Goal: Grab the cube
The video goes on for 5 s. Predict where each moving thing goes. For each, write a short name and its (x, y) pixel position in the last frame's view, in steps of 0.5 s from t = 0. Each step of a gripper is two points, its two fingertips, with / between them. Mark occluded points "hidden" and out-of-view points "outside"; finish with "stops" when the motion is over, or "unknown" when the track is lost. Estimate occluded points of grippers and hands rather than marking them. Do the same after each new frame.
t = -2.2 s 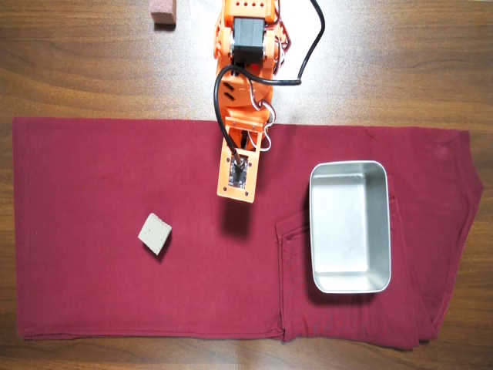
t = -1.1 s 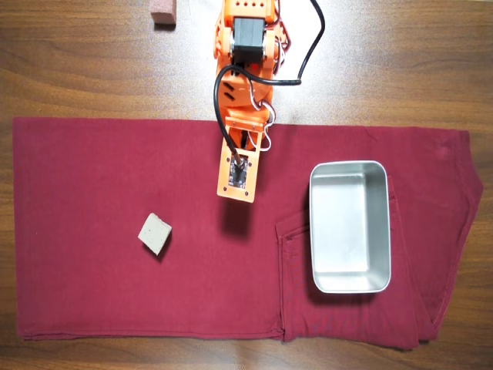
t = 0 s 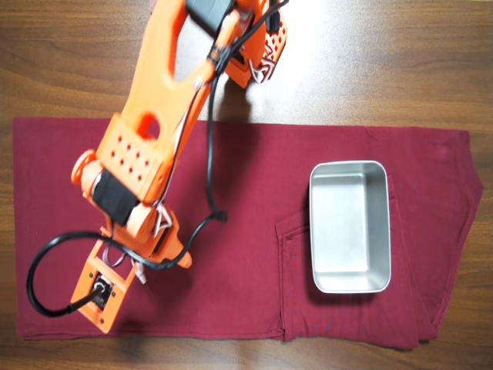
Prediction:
beige cube: hidden (155, 234) hidden hidden hidden (339, 234) stops
orange robot gripper: (139, 244)/(187, 264) (137, 225)/(173, 246) (180, 228)/(202, 235) (326, 225)/(349, 219) (283, 216)/(301, 213) (248, 202)/(260, 202) (246, 177)/(250, 177) stops

